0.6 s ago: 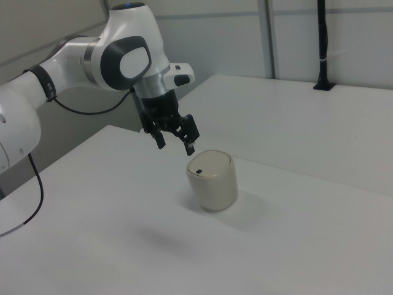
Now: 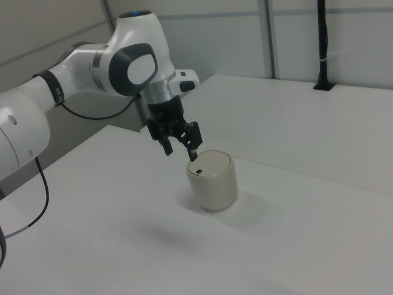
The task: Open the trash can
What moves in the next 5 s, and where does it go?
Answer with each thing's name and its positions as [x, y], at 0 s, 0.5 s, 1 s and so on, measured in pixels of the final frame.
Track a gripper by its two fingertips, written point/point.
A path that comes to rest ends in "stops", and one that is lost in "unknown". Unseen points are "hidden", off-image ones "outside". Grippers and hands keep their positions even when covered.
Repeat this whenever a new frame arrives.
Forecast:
cream trash can lid: [209, 163] [209, 163] [209, 163] [209, 163] [209, 163] [209, 162] [212, 153] [215, 141] stops
gripper: [195, 159]/[172, 154] [195, 160]/[187, 158] [201, 162]/[201, 162] [201, 169]/[201, 169] [202, 170]/[201, 170] [202, 171]/[202, 171] [196, 157]/[196, 157] [189, 154]/[180, 152] [204, 161]/[180, 156] [209, 160]/[181, 155] [209, 160]/[181, 155]

